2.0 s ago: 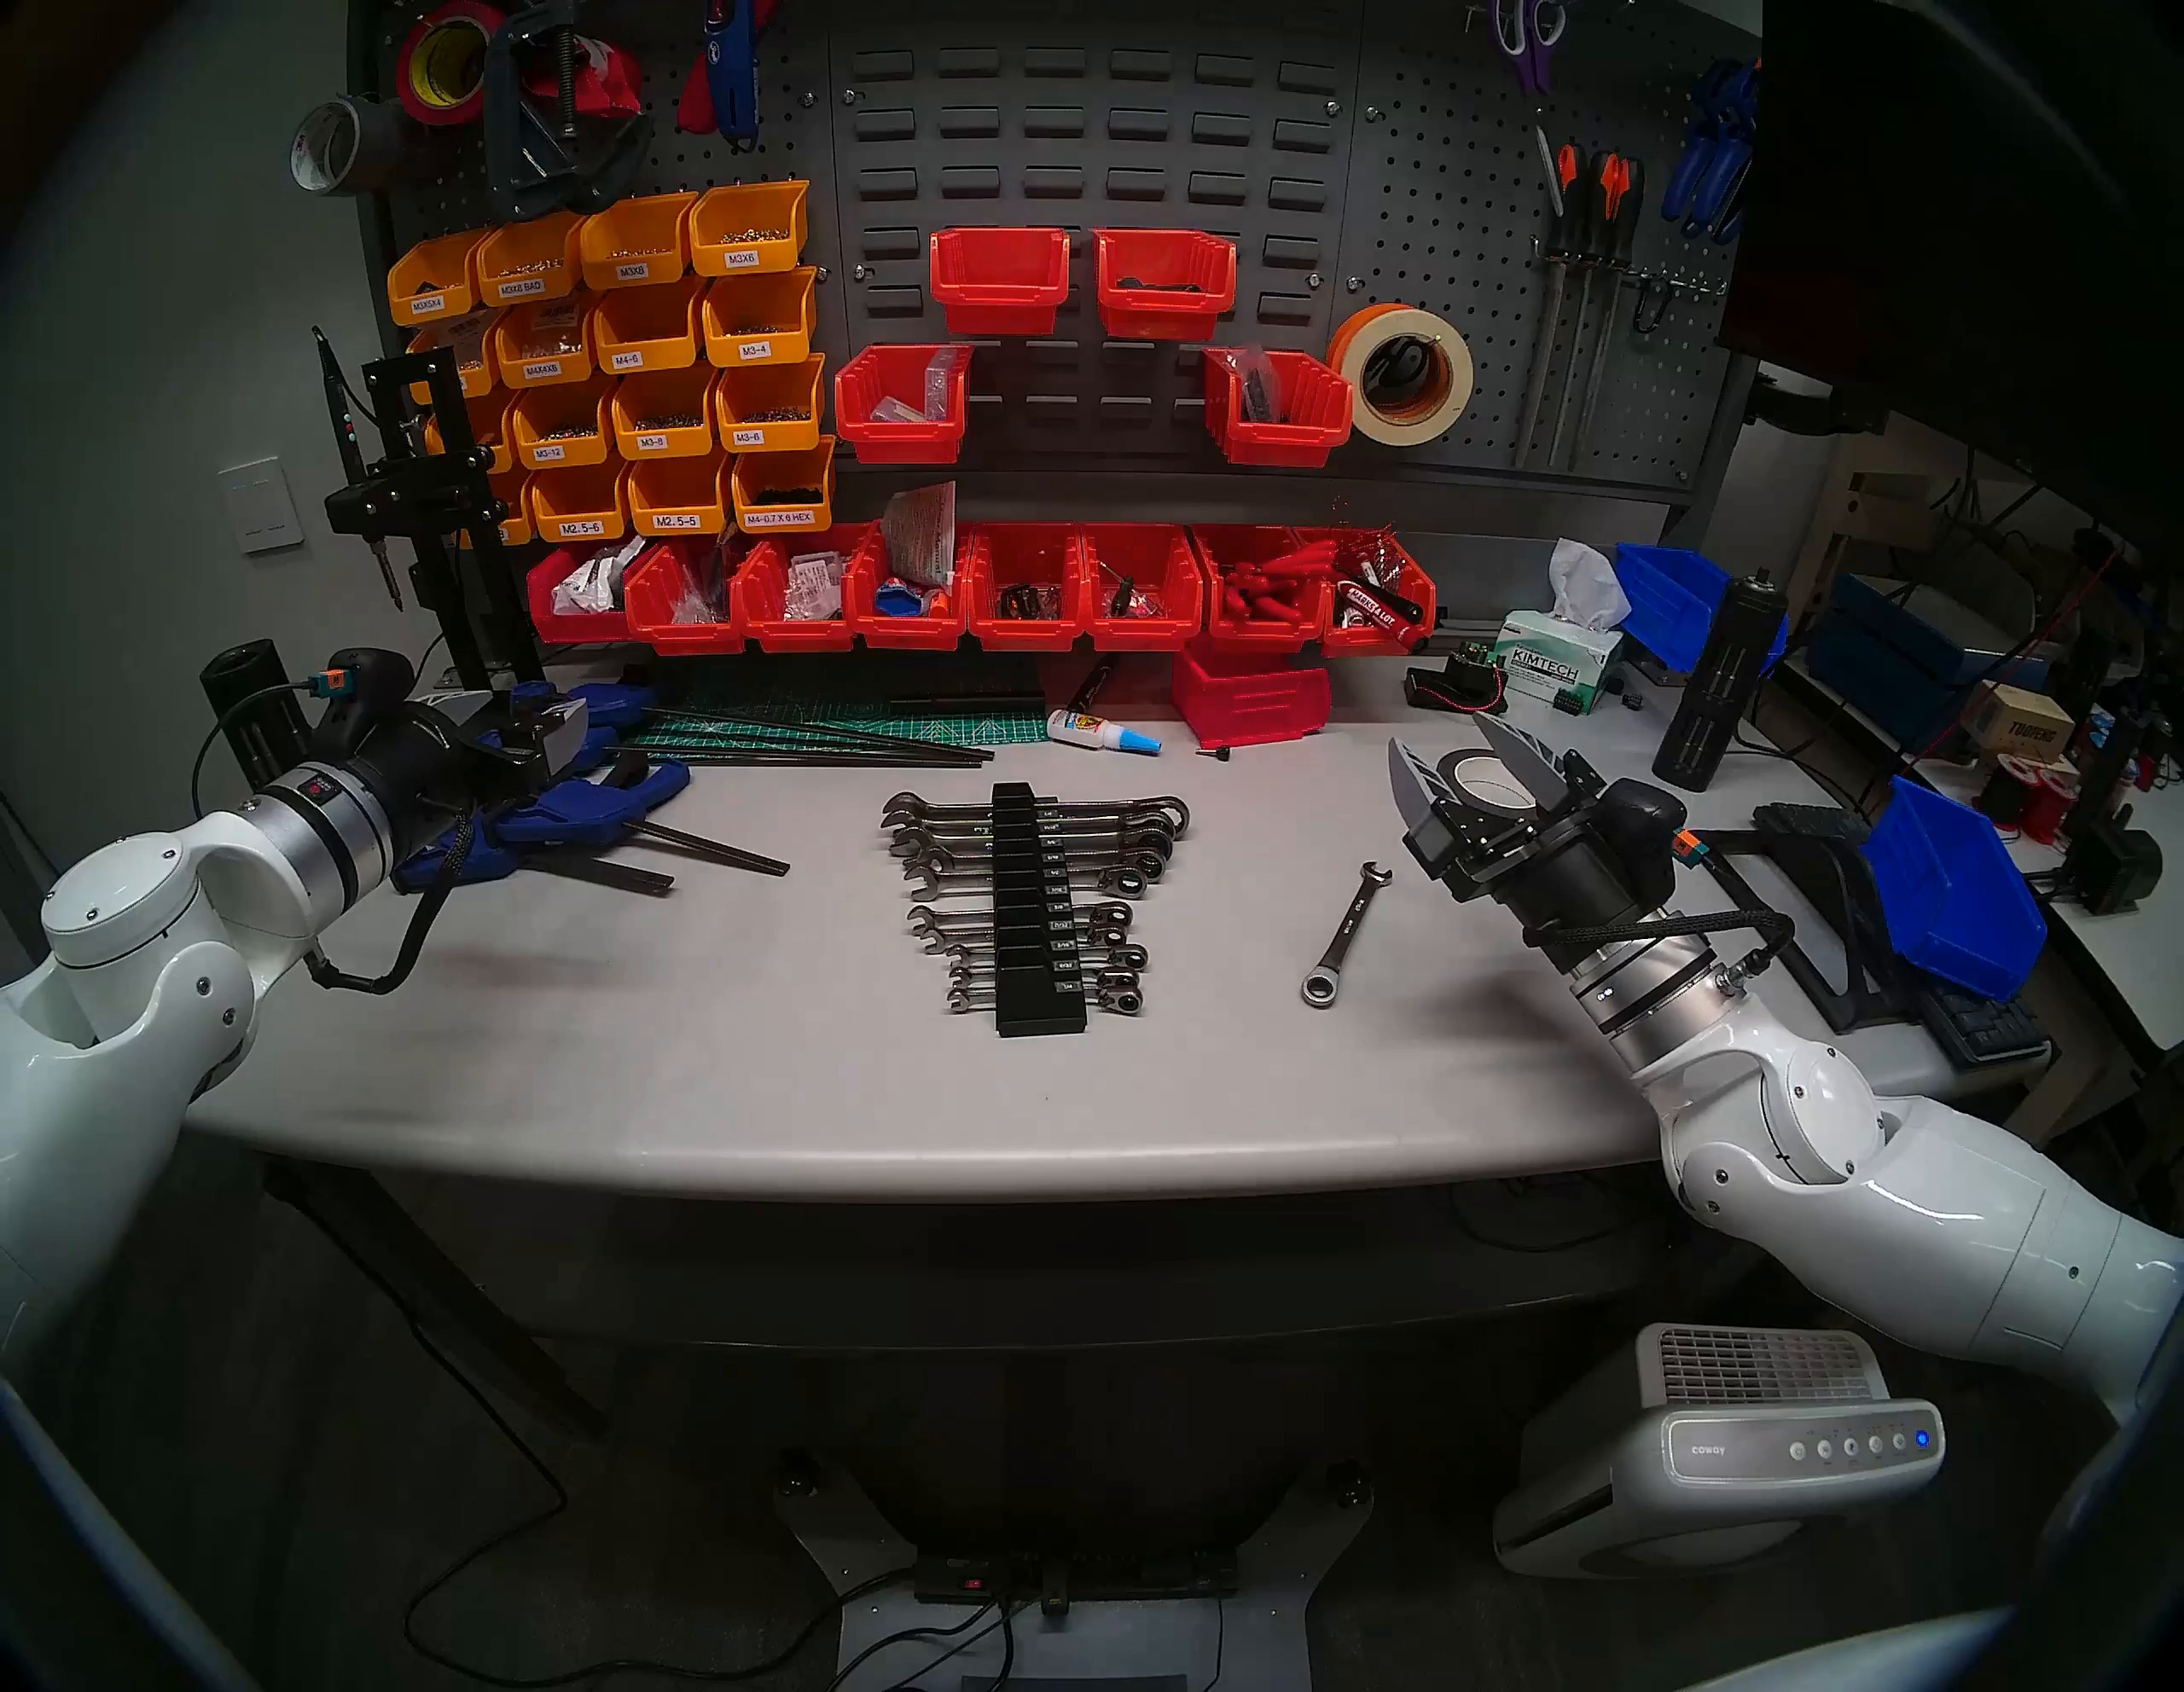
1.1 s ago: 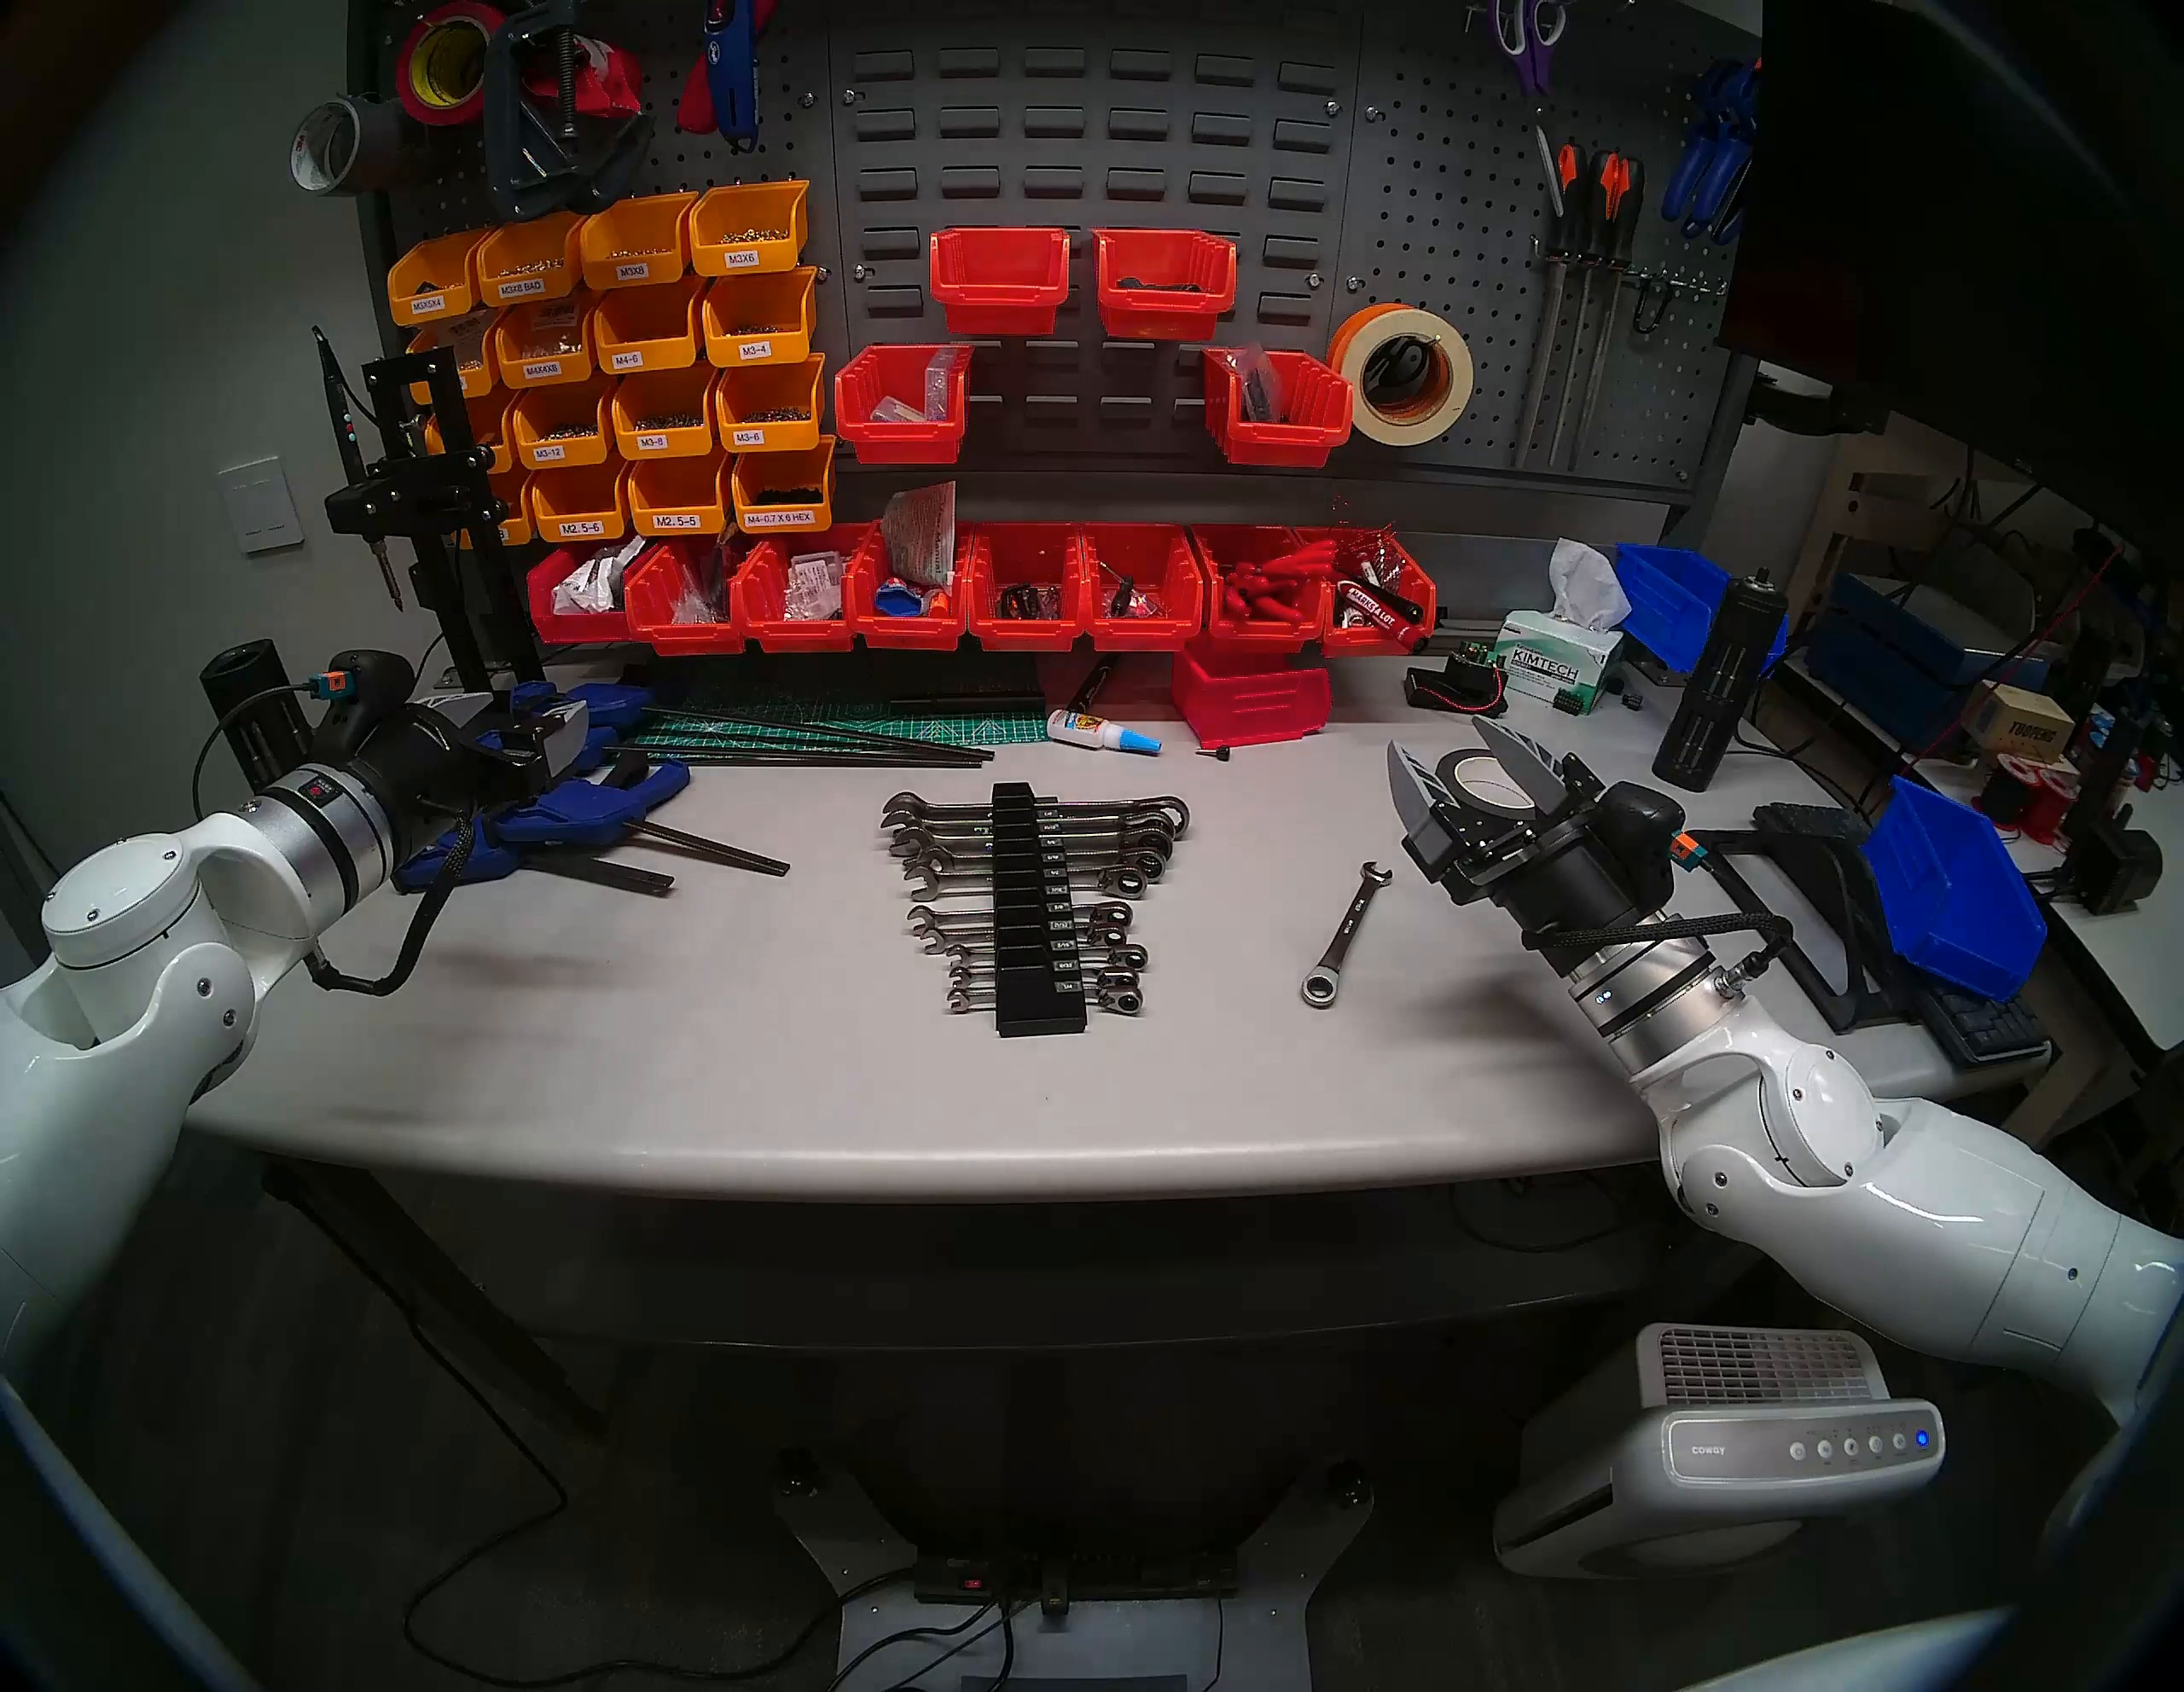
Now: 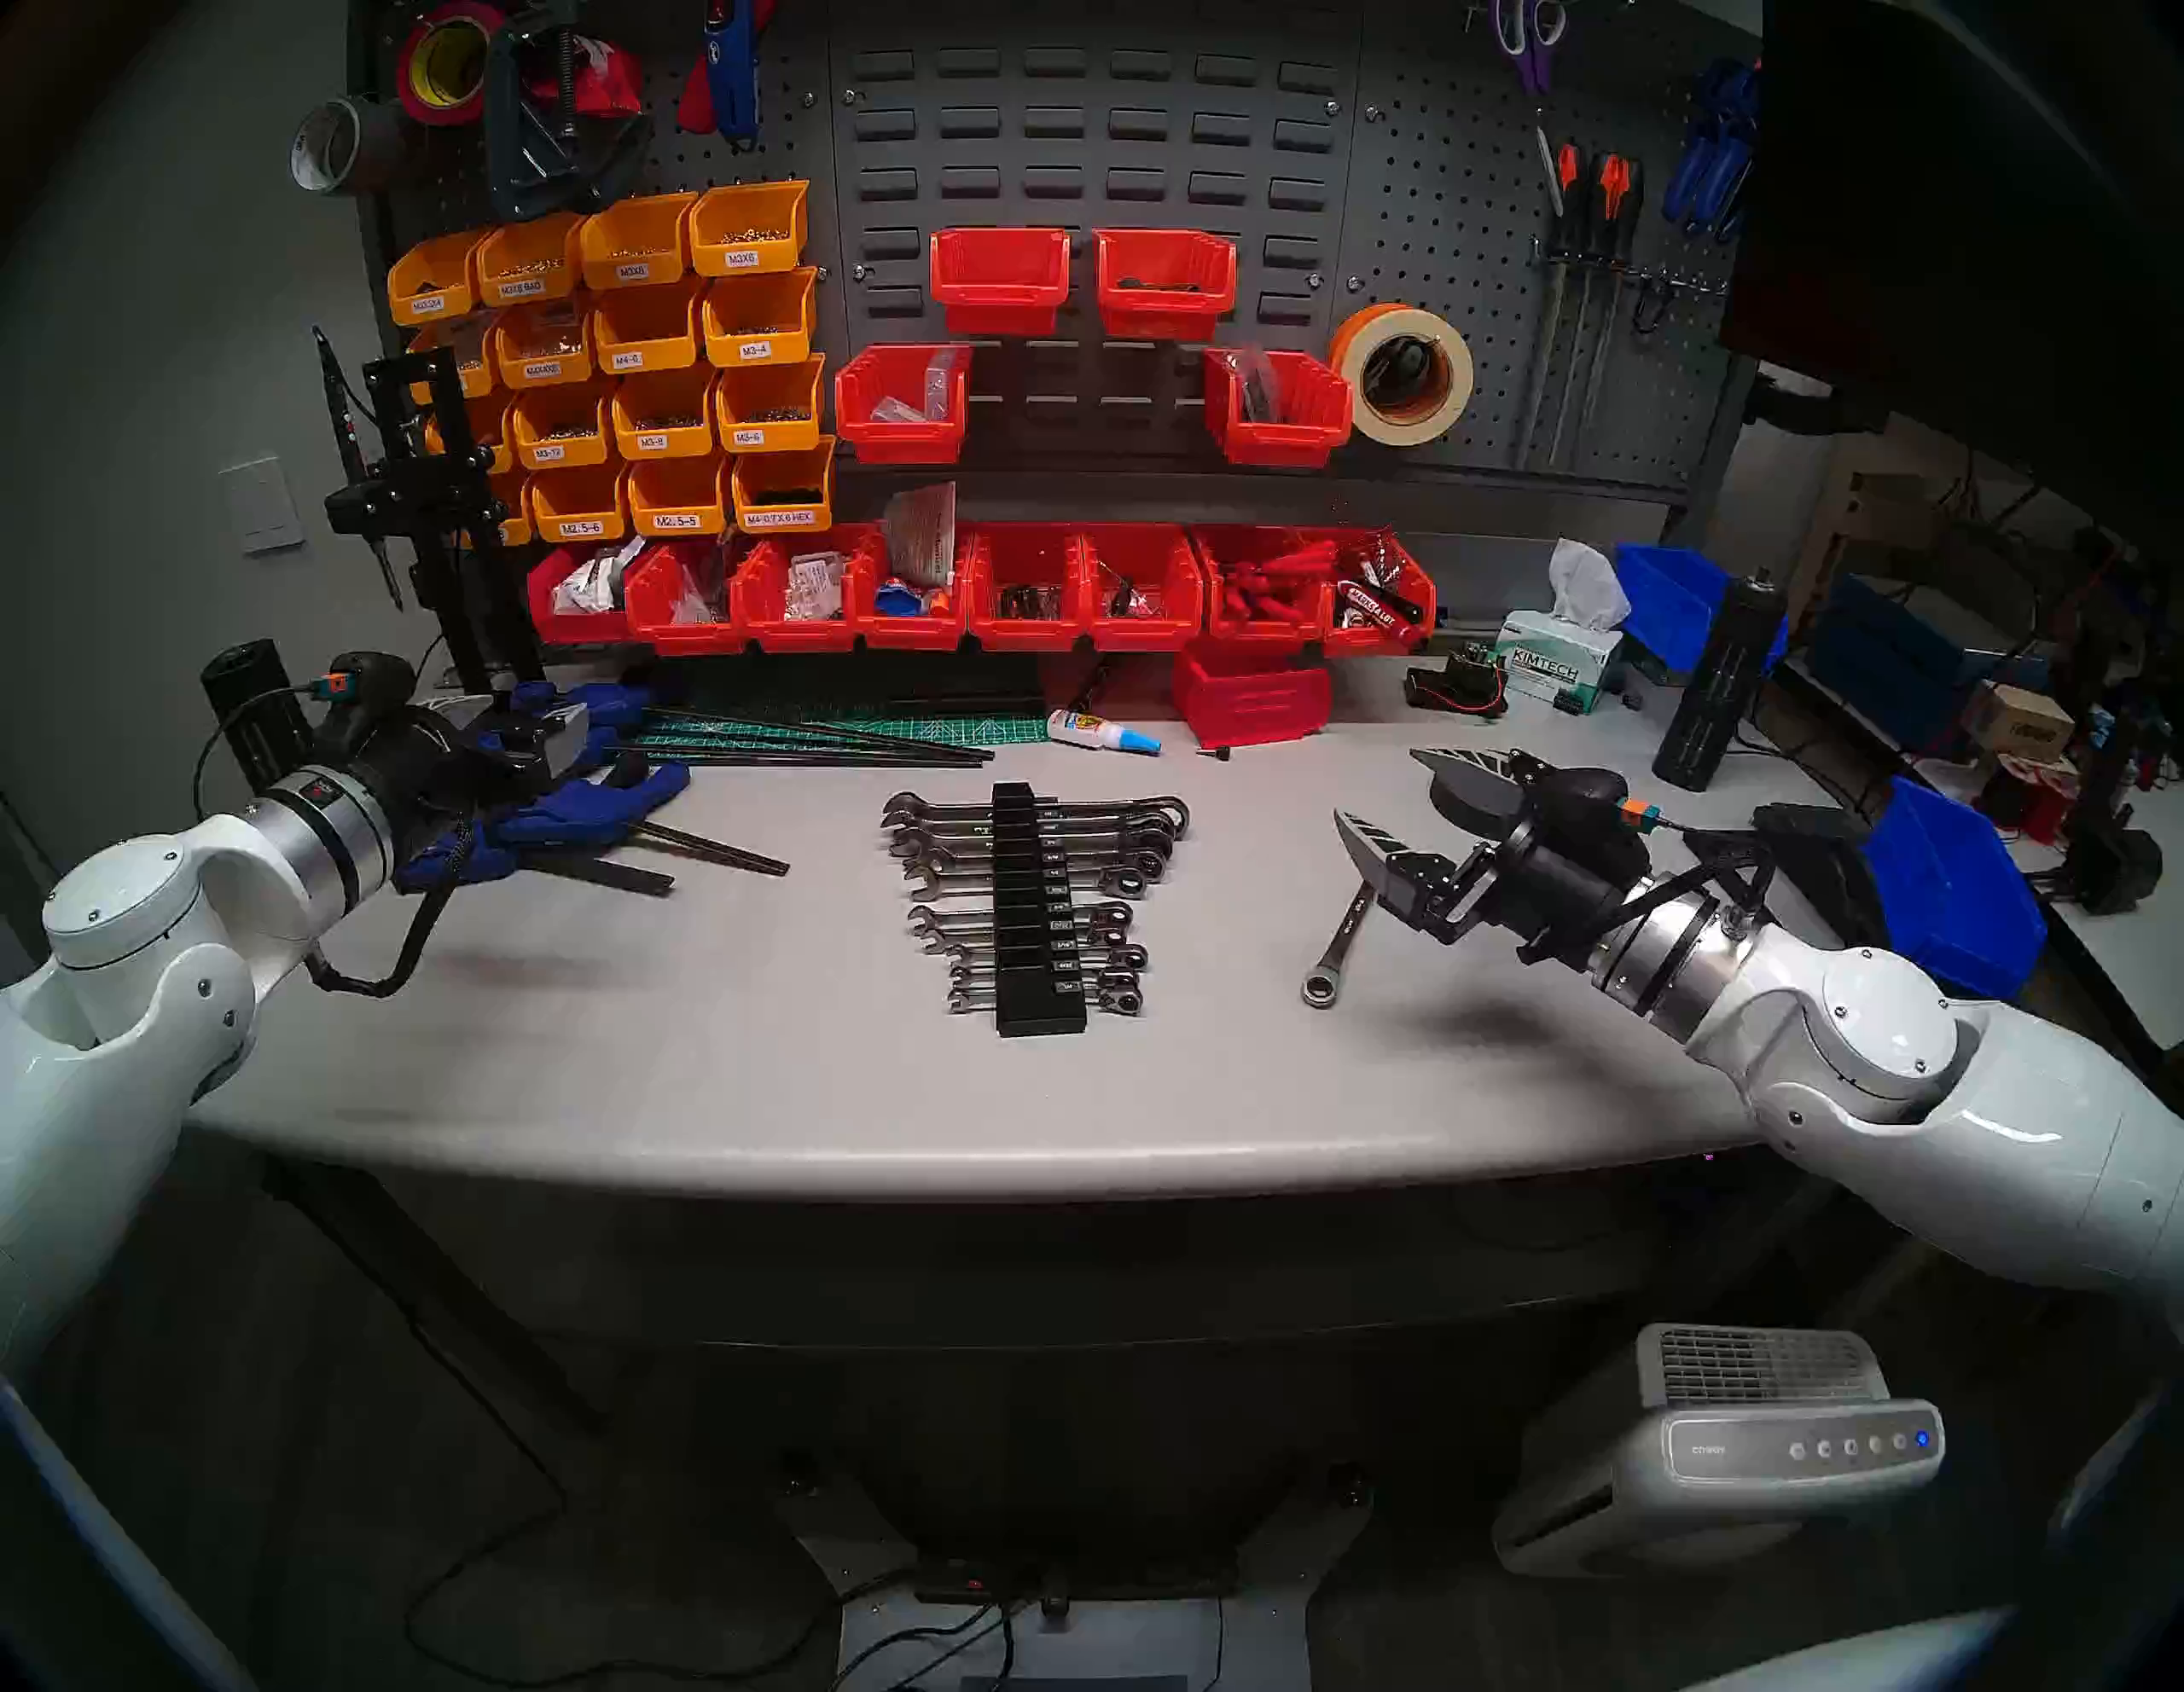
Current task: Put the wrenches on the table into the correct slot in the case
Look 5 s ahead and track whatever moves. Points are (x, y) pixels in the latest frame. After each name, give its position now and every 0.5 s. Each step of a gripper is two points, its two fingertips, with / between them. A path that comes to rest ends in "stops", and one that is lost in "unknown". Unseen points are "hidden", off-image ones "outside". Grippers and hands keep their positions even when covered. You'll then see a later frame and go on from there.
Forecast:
silver combination wrench: (1344, 935) (1344, 935) (1344, 935) (1344, 935) (1344, 935) (1344, 935) (1338, 931) (1321, 922) (1287, 907) (1270, 887) (1270, 894)
robot's right gripper: (1464, 789)/(1393, 851) (1449, 851)/(1398, 941) (1472, 840)/(1441, 944) (1514, 852)/(1508, 965) (1469, 857)/(1477, 971) (1412, 848)/(1428, 962) (1367, 843)/(1393, 952) (1349, 841)/(1385, 944) (1297, 840)/(1331, 925) (1285, 861)/(1301, 893) (1291, 882)/(1292, 884)

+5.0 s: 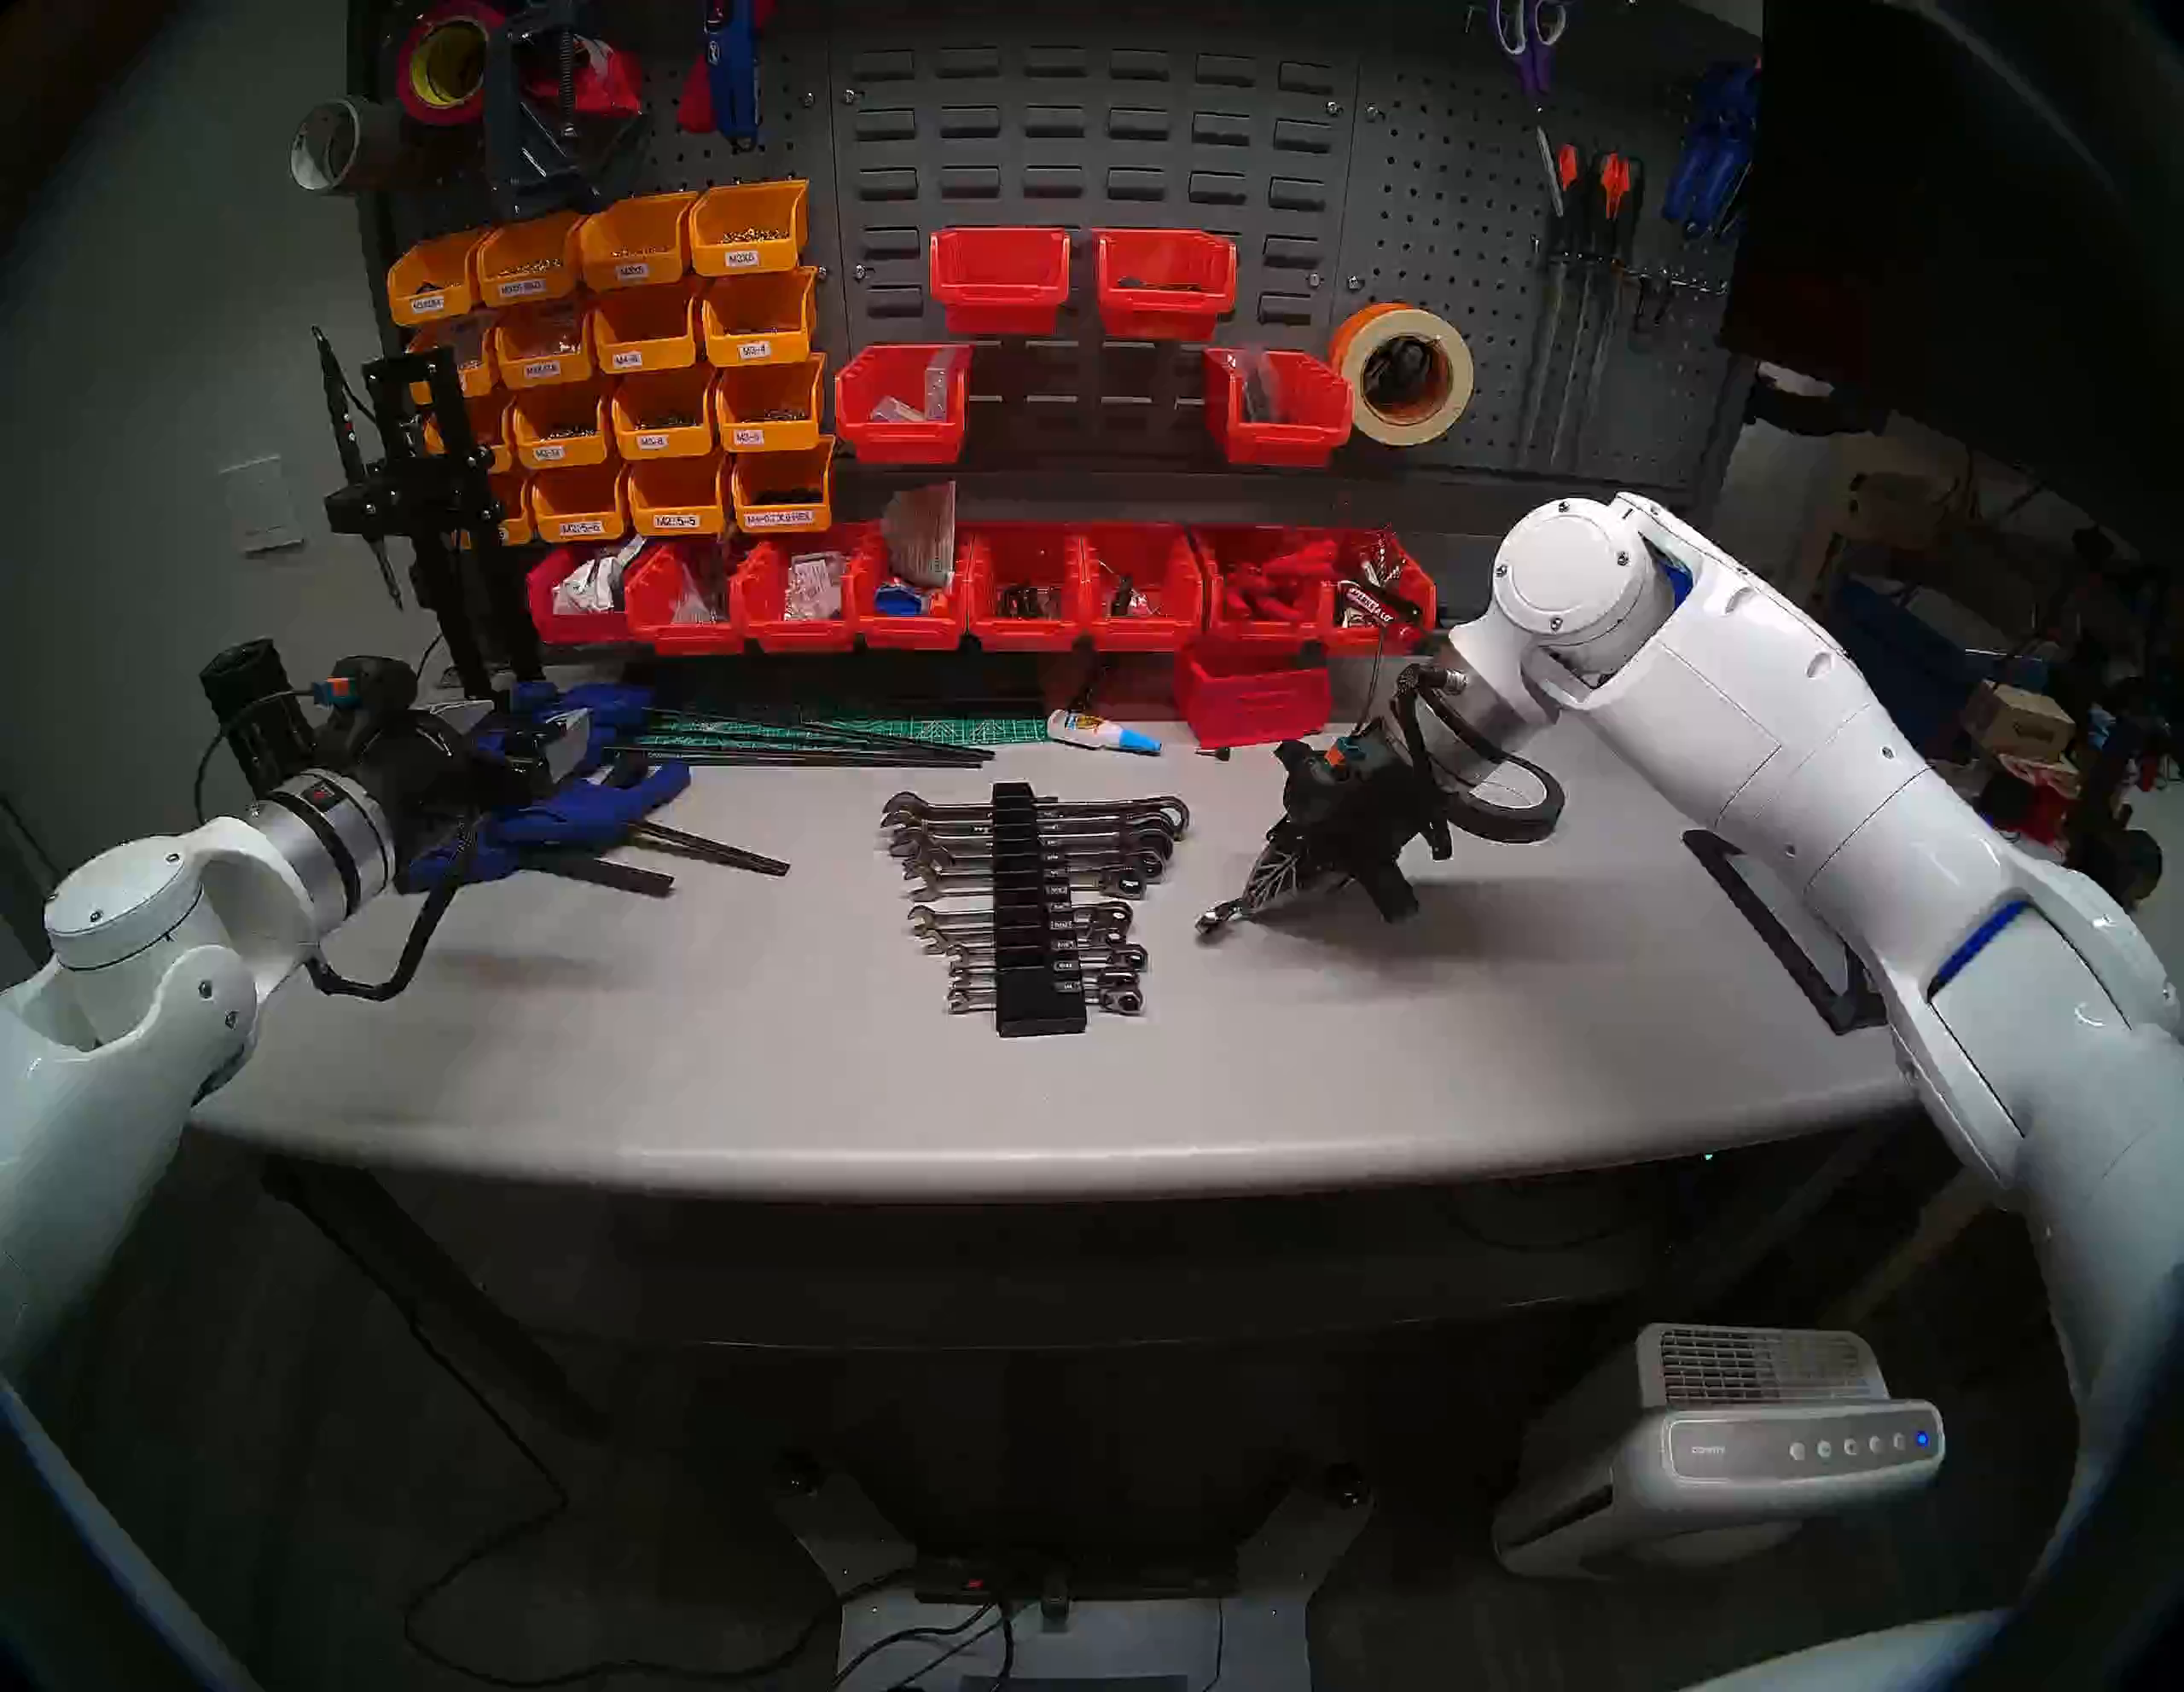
silver combination wrench: (1270, 894) (1256, 890) (1235, 819) (1198, 746) (1169, 698) (1173, 688) (1174, 683) (1144, 655) (1095, 634) (1092, 628) (1123, 621)
robot's left gripper: (448, 721)/(547, 731) (448, 721)/(547, 731) (448, 721)/(547, 731) (448, 721)/(546, 731) (448, 721)/(546, 731) (448, 721)/(546, 731) (462, 717)/(560, 729) (579, 719)/(670, 742) (637, 725)/(717, 760) (624, 711)/(706, 753) (621, 719)/(703, 760)
robot's right gripper: (1291, 882)/(1292, 884) (1277, 866)/(1278, 869) (1271, 789)/(1272, 792) (1245, 725)/(1245, 728) (1202, 664)/(1202, 667) (1222, 661)/(1221, 664) (1228, 665)/(1227, 668) (1199, 637)/(1198, 639) (1152, 621)/(1152, 623) (1151, 612)/(1150, 614) (1184, 604)/(1183, 607)

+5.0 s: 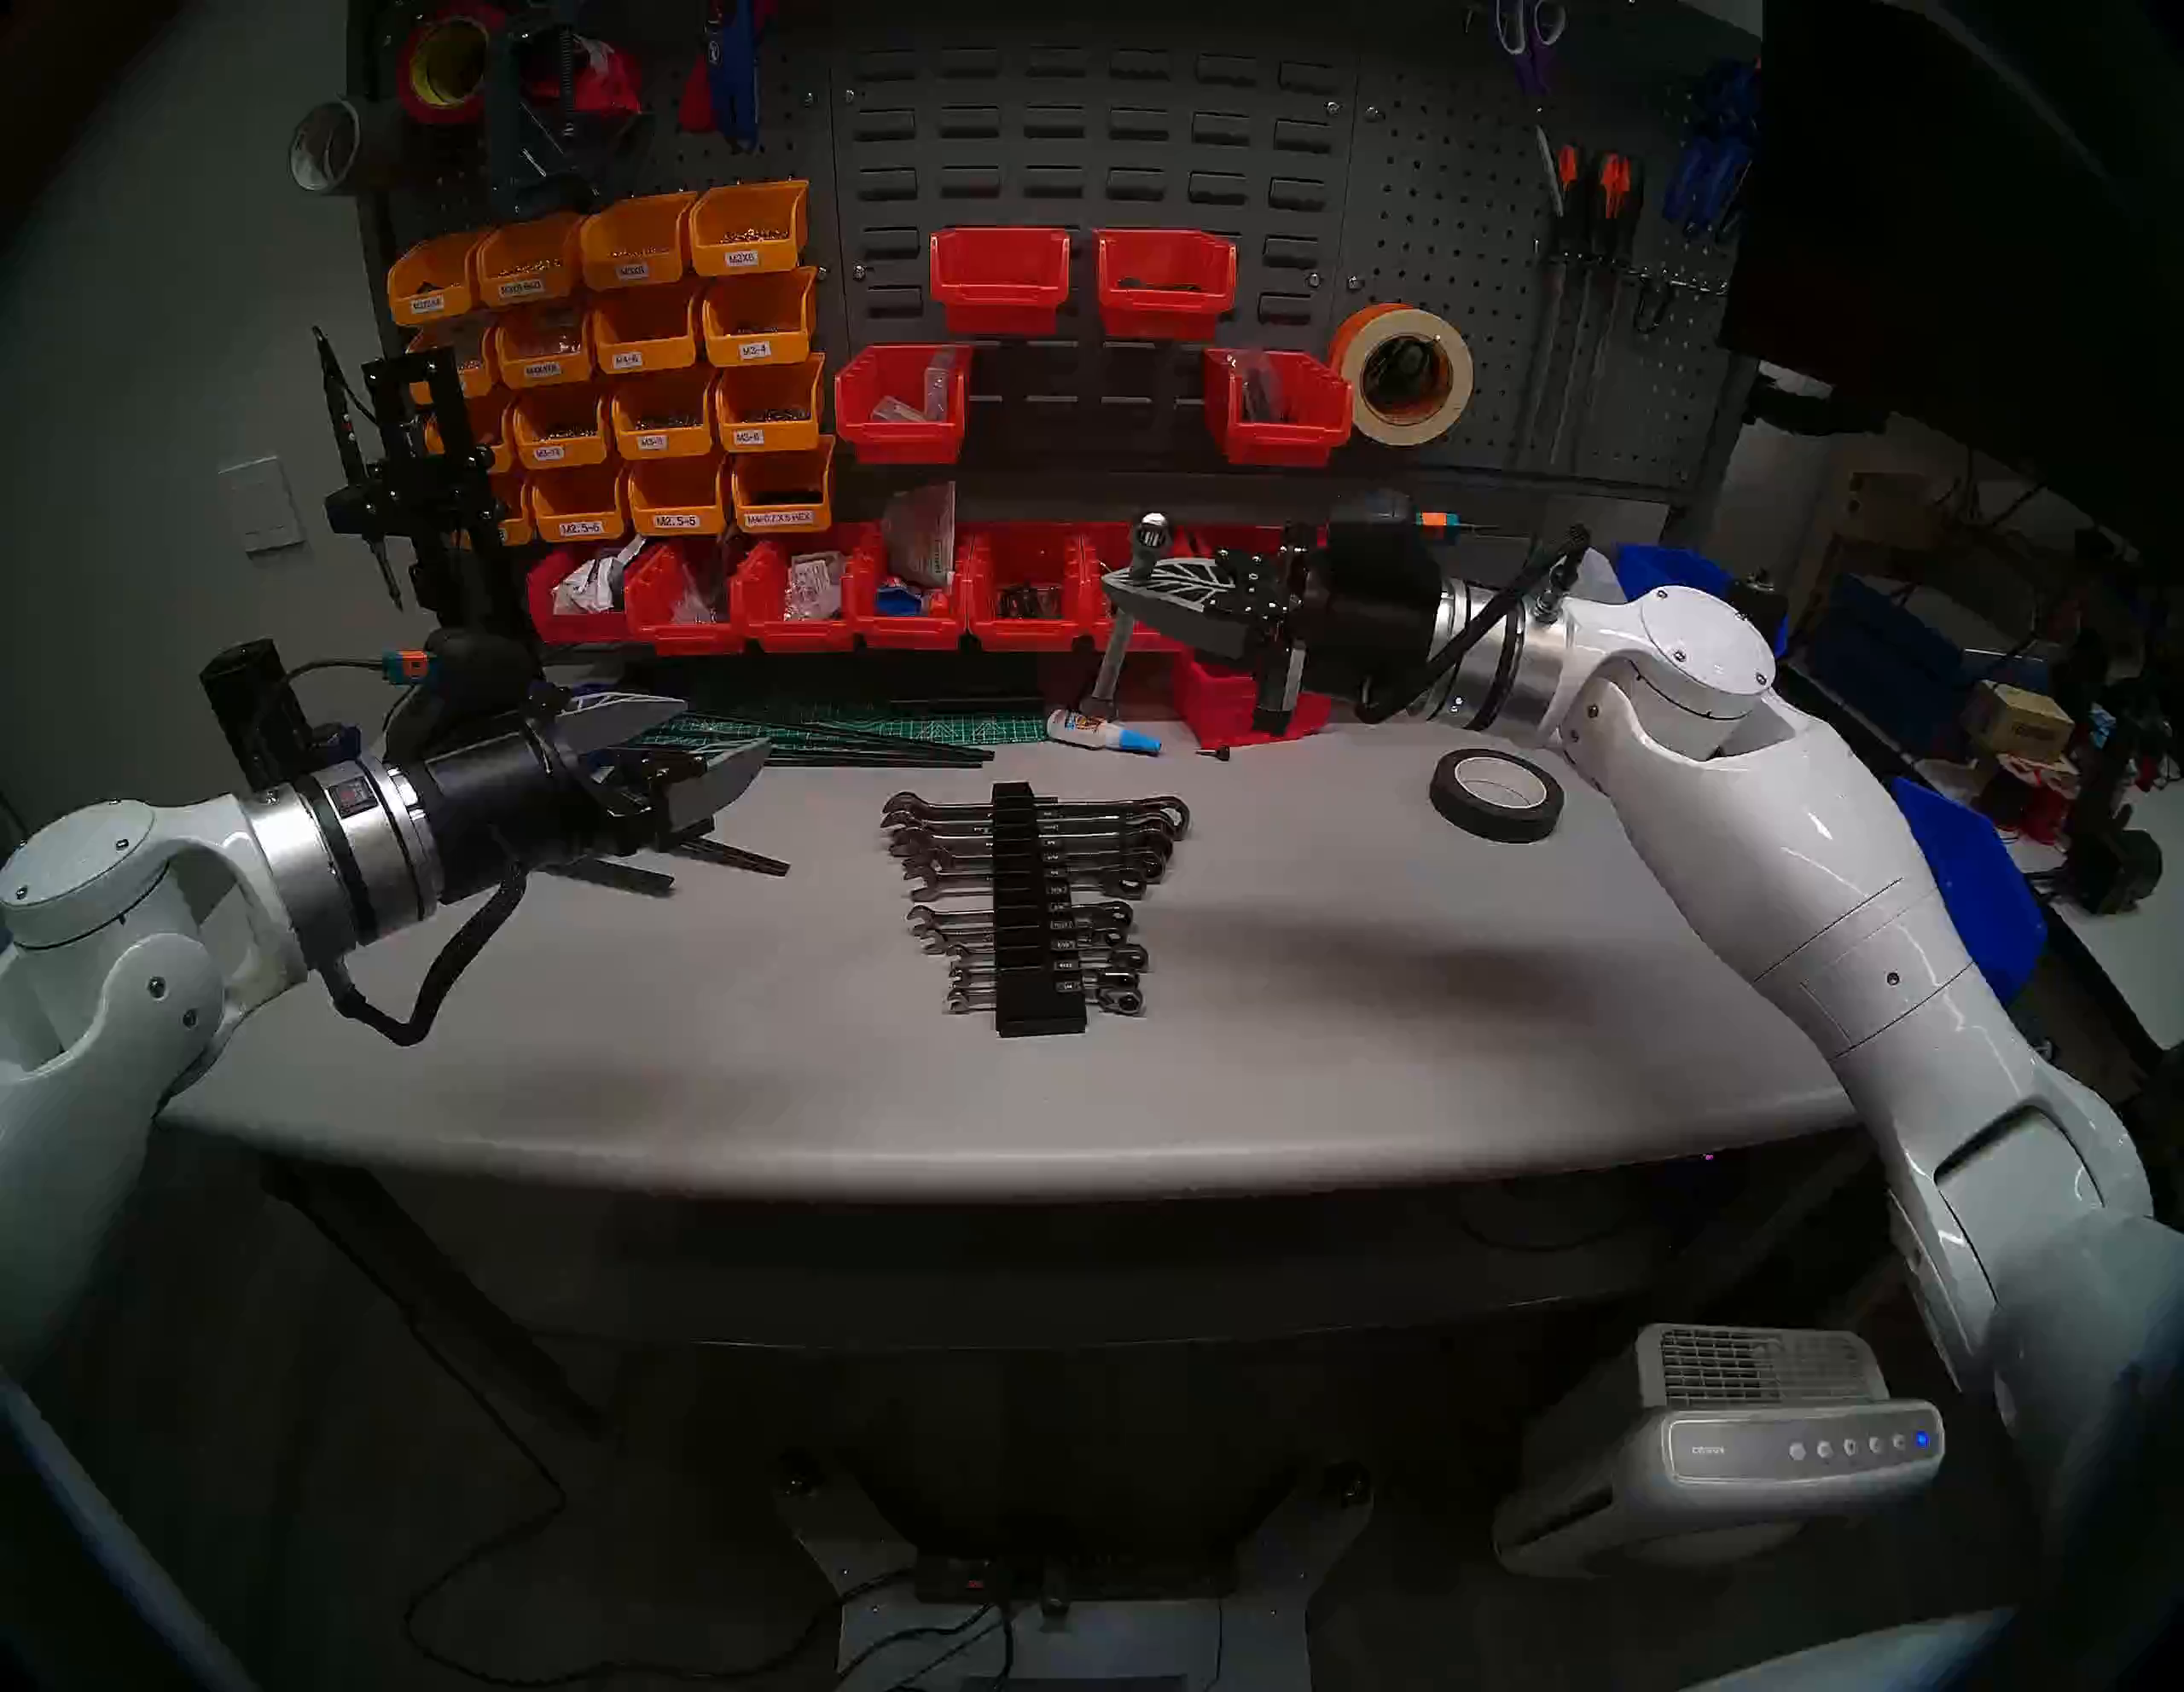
silver combination wrench: (1123, 621) (1109, 628) (1098, 636) (1095, 641) (1082, 655) (1092, 679) (1095, 687) (1097, 695) (1095, 703) (1099, 711) (1101, 722)
robot's left gripper: (621, 719)/(703, 760) (715, 743)/(798, 784) (807, 742)/(897, 793) (881, 738)/(974, 801) (954, 750)/(1051, 823) (945, 740)/(1039, 811) (958, 764)/(1050, 836) (963, 761)/(1054, 832) (978, 777)/(1053, 836) (1021, 810)/(1024, 813) (1005, 821)/(1008, 825)
robot's right gripper: (1184, 604)/(1183, 607) (1174, 609)/(1174, 612) (1156, 623)/(1155, 625) (1158, 629)/(1157, 632) (1142, 648)/(1142, 650) (1157, 660)/(1157, 663) (1166, 658)/(1166, 660) (1175, 676)/(1176, 678) (1168, 691)/(1170, 694) (1170, 696)/(1171, 699) (1184, 708)/(1185, 711)

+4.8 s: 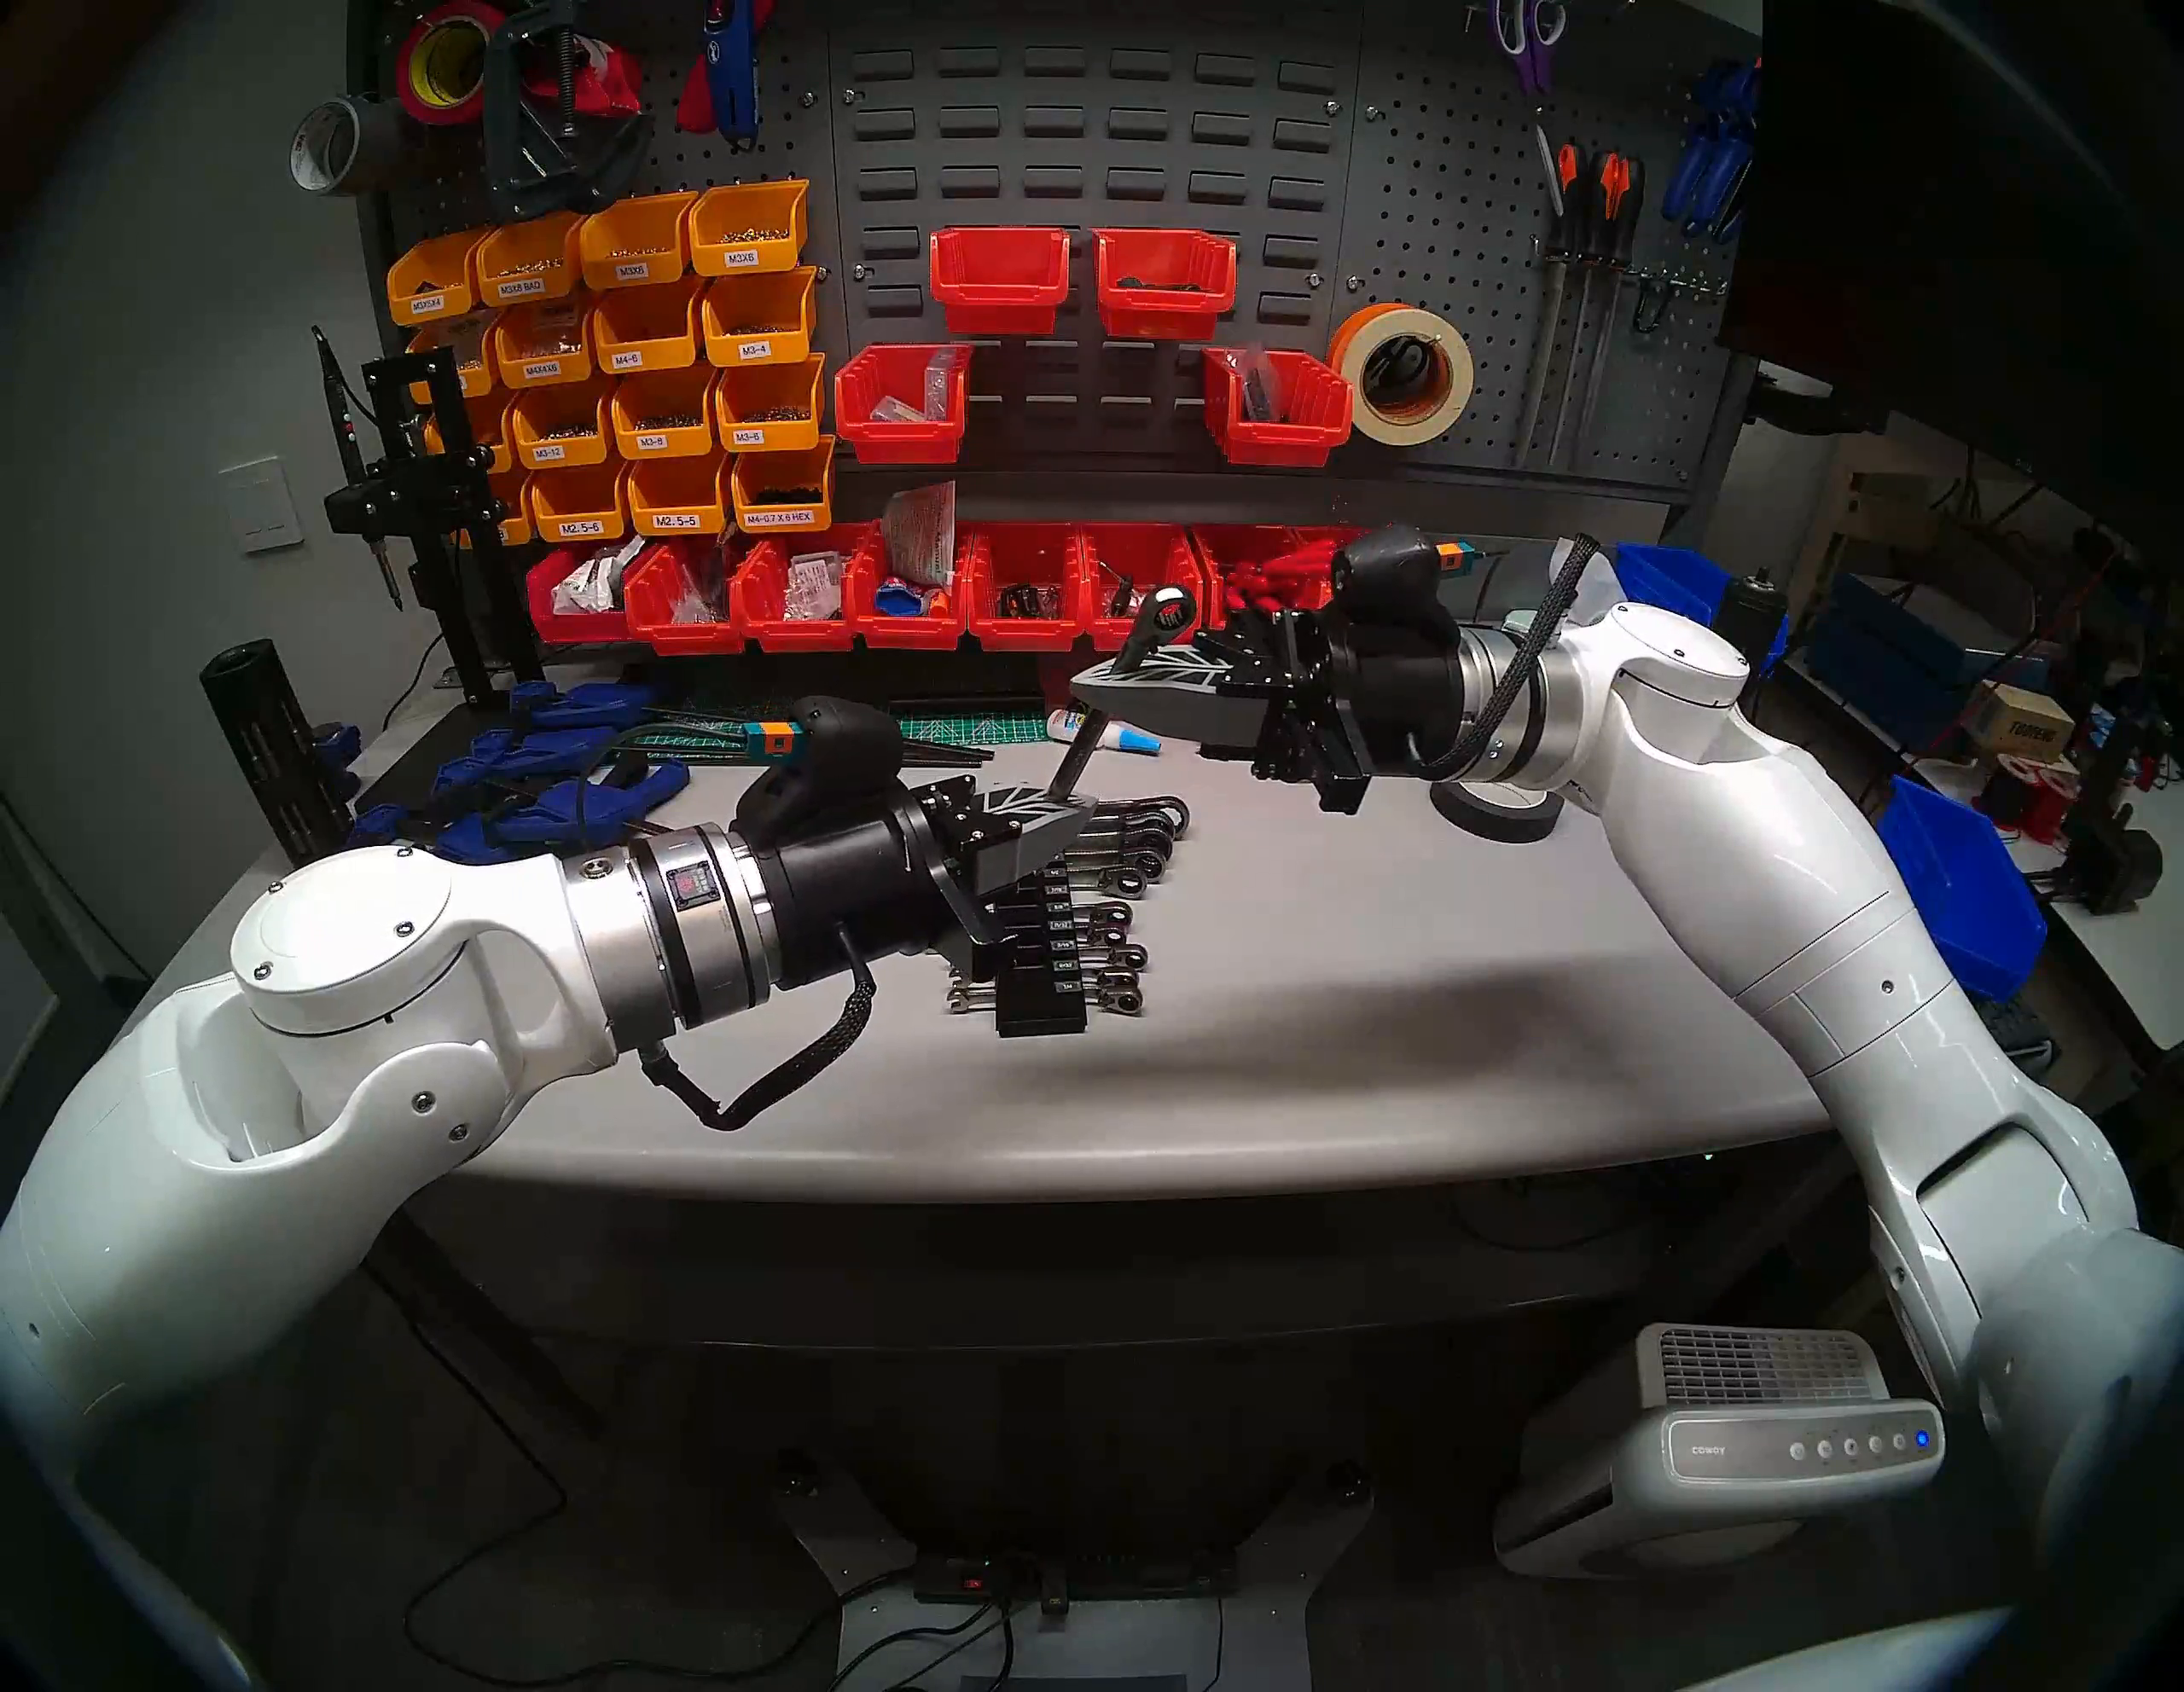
silver combination wrench: (1099, 713) (1104, 736) (1108, 754) (1111, 770) (1113, 787) (1103, 823) (1098, 843) (1105, 837) (1089, 847) stops
robot's left gripper: (1020, 819)/(1023, 822) (995, 822)/(997, 826) (987, 831)/(990, 835) (985, 819)/(987, 823) (986, 844)/(989, 849) (973, 857)/(975, 861) (986, 873)/(988, 877) (996, 854)/(998, 859) (988, 856)/(989, 860) stops
robot's right gripper: (1173, 700)/(1174, 703) (1188, 725)/(1189, 727) (1190, 756)/(1191, 758) (1195, 773)/(1197, 782) (1213, 799)/(1216, 817) (1251, 828)/(1255, 852) (1283, 841)/(1287, 864) (1313, 841)/(1316, 866) (1332, 856)/(1333, 881) (1342, 852)/(1340, 876) (1341, 839)/(1338, 863)

